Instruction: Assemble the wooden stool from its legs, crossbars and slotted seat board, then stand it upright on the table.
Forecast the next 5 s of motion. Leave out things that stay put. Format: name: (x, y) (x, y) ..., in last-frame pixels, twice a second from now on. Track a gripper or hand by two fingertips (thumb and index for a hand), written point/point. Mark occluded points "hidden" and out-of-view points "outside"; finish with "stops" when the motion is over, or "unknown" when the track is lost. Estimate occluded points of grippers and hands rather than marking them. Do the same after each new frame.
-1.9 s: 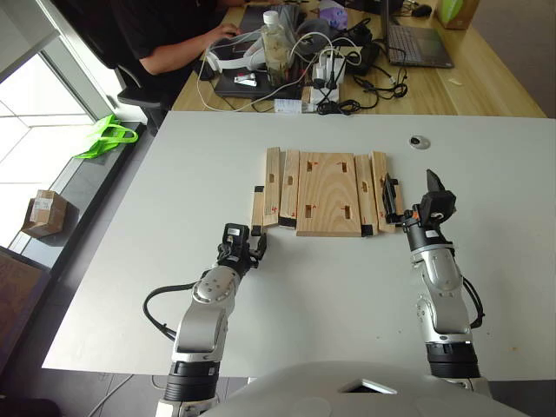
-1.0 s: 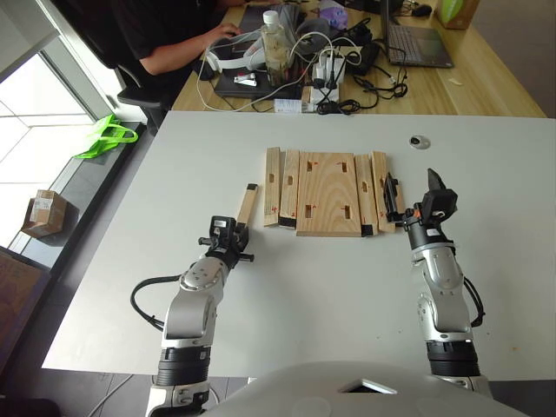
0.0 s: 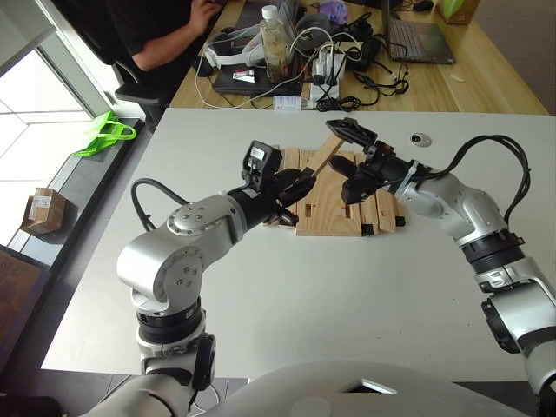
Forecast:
short wooden crossbar with black ends: (323, 154) (324, 145) (333, 150) (376, 155) (409, 159) (404, 155) (389, 162) (385, 168) (390, 165) (393, 174) (390, 176)
wooden leg with black tip: (366, 195) (366, 195) (366, 195) (366, 195) (366, 195) (366, 195) (366, 195) (374, 198) (377, 195) (382, 203) (383, 205)
plain wooden leg: (383, 191) (383, 191) (383, 191) (383, 191) (383, 191) (383, 191) (383, 191) (389, 190) (392, 190) (395, 190) (396, 190)
left gripper: (303, 170)/(315, 176) (302, 167)/(315, 172) (287, 157)/(307, 164) (221, 114)/(247, 114) (172, 81)/(203, 76) (182, 83)/(213, 80) (183, 83)/(214, 80) (182, 83)/(213, 80) (175, 79)/(207, 76) (170, 76)/(203, 71) (169, 74)/(203, 68)
right gripper: (330, 160)/(327, 123) (322, 161)/(317, 143) (331, 163)/(325, 152) (376, 161)/(373, 151) (411, 160)/(411, 151) (404, 157)/(405, 149) (386, 165)/(389, 155) (381, 173)/(384, 163) (385, 172)/(387, 162) (388, 180)/(390, 170) (386, 172)/(399, 167)
hand on the left: (211, 4)/(221, 8) outside (203, 42)/(209, 46) (218, 29)/(227, 34) (230, 18)/(241, 24) stops

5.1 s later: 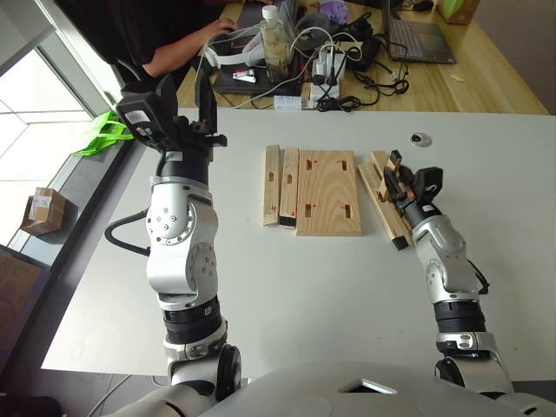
short wooden crossbar with black ends: (389, 175) (387, 176) (385, 176) (382, 180) (346, 197) (346, 194) (345, 178) (344, 162) (347, 156) (354, 156) (357, 158)
wooden leg with black tip: (383, 205) (383, 205) (383, 205) (382, 205) (377, 206) (377, 202) (375, 185) (374, 168) (381, 161) (393, 163) (397, 167)
left gripper: (169, 74)/(203, 68) (172, 72)/(206, 67) (174, 73)/(208, 68) (175, 77)/(208, 72) (184, 89)/(215, 86) (190, 94)/(220, 93) (184, 94)/(214, 91) (179, 95)/(208, 89) (183, 111)/(212, 107) (195, 138)/(222, 139) (215, 170)/(237, 174)
right gripper: (385, 169)/(400, 166) (374, 89)/(393, 86) (371, 123)/(383, 119) (392, 159)/(398, 153) (367, 155)/(380, 156) (364, 174)/(377, 171) (373, 153)/(385, 151) (382, 132)/(392, 132) (396, 126)/(405, 128) (413, 130)/(422, 134) (420, 137)/(430, 143)

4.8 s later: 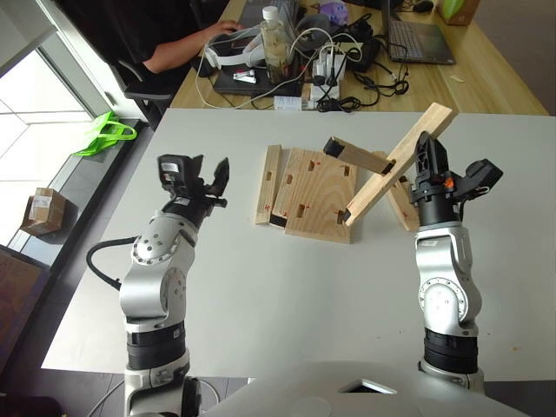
short wooden crossbar with black ends: (358, 156) (356, 162) (350, 160) (343, 166) (338, 178) (339, 183) stops
slotted wooden seat board: (323, 196) (323, 196) (330, 194) (333, 194) (331, 195) (331, 195) (331, 195) (332, 194) stops
wooden leg with black tip: (400, 163) (393, 173) (392, 166) (390, 165) (387, 172) (388, 176) (389, 178) stops
wooden leg with black tip: (288, 188) (288, 188) (288, 188) (288, 188) (288, 188) (288, 188) (288, 188) (285, 187) (279, 185) (275, 179) hidden
plain wooden leg: (268, 184) (268, 184) (268, 184) (268, 184) (268, 184) (268, 184) (268, 184) (265, 183) (258, 181) (251, 180) (251, 180)
left gripper: (202, 155)/(228, 157) (233, 192)/(252, 200) (255, 192)/(271, 201) (264, 166)/(281, 173) (247, 119)/(268, 120) (252, 163)/(271, 169) (271, 192)/(287, 201) (277, 187)/(292, 197) (273, 188)/(288, 197) (262, 189)/(277, 196) outside
right gripper: (423, 132)/(433, 138) (416, 145)/(426, 150) (409, 137)/(421, 142) (400, 141)/(415, 145) (393, 142)/(417, 144) (428, 135)/(446, 127) (441, 146)/(449, 134) (433, 151)/(441, 141) (432, 152)/(440, 142) (441, 145)/(450, 134) outside

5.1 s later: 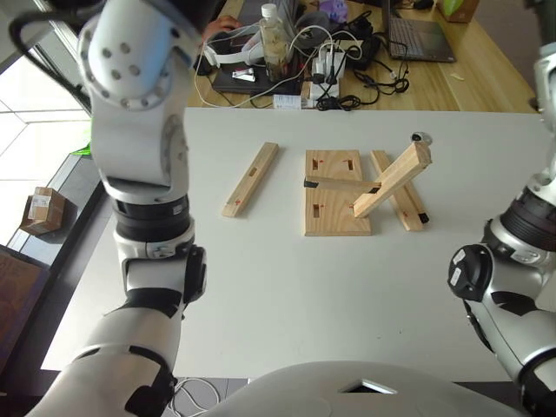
wooden leg with black tip: hidden hidden hidden (360, 23) (352, 82) (322, 101) (304, 120) (315, 167) (324, 199) (328, 209) (333, 203)
left gripper: outside outside outside (336, 0)/(369, 7) (310, 11)/(332, 45) (318, 59)/(348, 90) (325, 97)/(359, 127) (325, 148)/(354, 176) (324, 177)/(348, 202) (320, 173)/(340, 192) (269, 147)/(290, 159)
right gripper: outside outside outside outside (359, 104)/(351, 130) (341, 132)/(333, 157) (329, 153)/(321, 177) (332, 188)/(325, 206) (335, 212)/(329, 227) (338, 220)/(332, 233) (341, 215)/(335, 228)

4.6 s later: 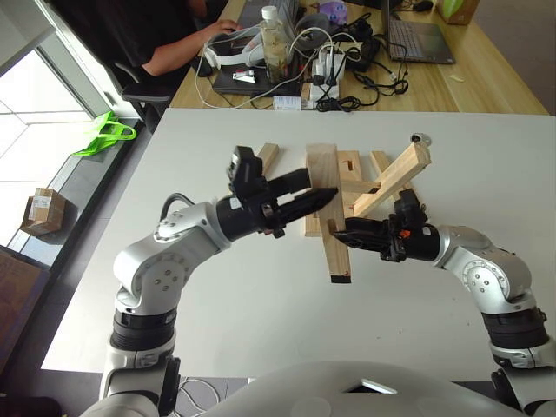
wooden leg with black tip: (329, 211) (334, 202) (339, 192) (343, 182) (344, 176) (345, 170) (347, 163) (349, 156) stops
left gripper: (320, 172)/(338, 190) (257, 141)/(279, 152) (193, 111)/(219, 113) (130, 80)/(160, 75) (137, 76)/(169, 73) outside outside outside outside outside outside
right gripper: (338, 222)/(333, 235) (341, 214)/(335, 226) (345, 206)/(338, 218) (348, 199)/(341, 209) (348, 193)/(339, 202) (349, 187)/(339, 195) (351, 181)/(341, 189) (353, 176)/(342, 183) stops
hand on the left: (230, 22)/(241, 27) (230, 21)/(241, 27) (230, 21)/(241, 26) (230, 20)/(241, 26) (230, 20)/(241, 26) (230, 20)/(241, 26) (224, 15)/(234, 20) (213, 7)/(223, 10) outside outside outside

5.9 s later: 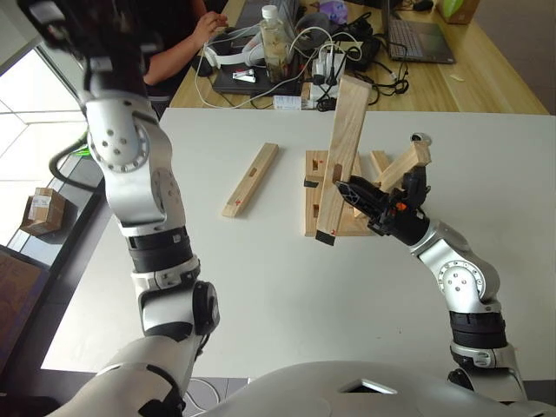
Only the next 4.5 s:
short wooden crossbar with black ends: (342, 185) (342, 185) (342, 185) (342, 185) (342, 185) (342, 185) (337, 185) (331, 186) stops
wooden leg with black tip: (393, 180) (393, 180) (393, 180) (393, 180) (393, 180) (393, 180) (387, 182) (382, 184) (378, 187) (378, 187)
wooden leg with black tip: (341, 159) (329, 170) (316, 180) (313, 208) (311, 220) (268, 222) (248, 188) (228, 155) (245, 176) (256, 174)
left gripper: outside outside (308, 159)/(320, 174) (308, 175)/(324, 194) (306, 186)/(324, 203) (259, 183)/(276, 195) (227, 159)/(242, 161) (195, 136)/(207, 126) (215, 157)/(227, 148) (228, 155)/(240, 146)
right gripper: (346, 176)/(335, 182) (336, 187)/(326, 197) (325, 198)/(316, 211) (325, 221)/(319, 238) (323, 229)/(316, 249) (354, 222)/(353, 246) (357, 225)/(351, 242) (361, 228)/(348, 238) (346, 226)/(332, 236) (352, 226)/(338, 236)
hand on the left: (217, 17)/(228, 21) (218, 16)/(229, 22) (220, 15)/(231, 23) (228, 13)/(241, 19) (229, 15)/(242, 21) (228, 15)/(239, 20) (229, 16)/(240, 23) stops

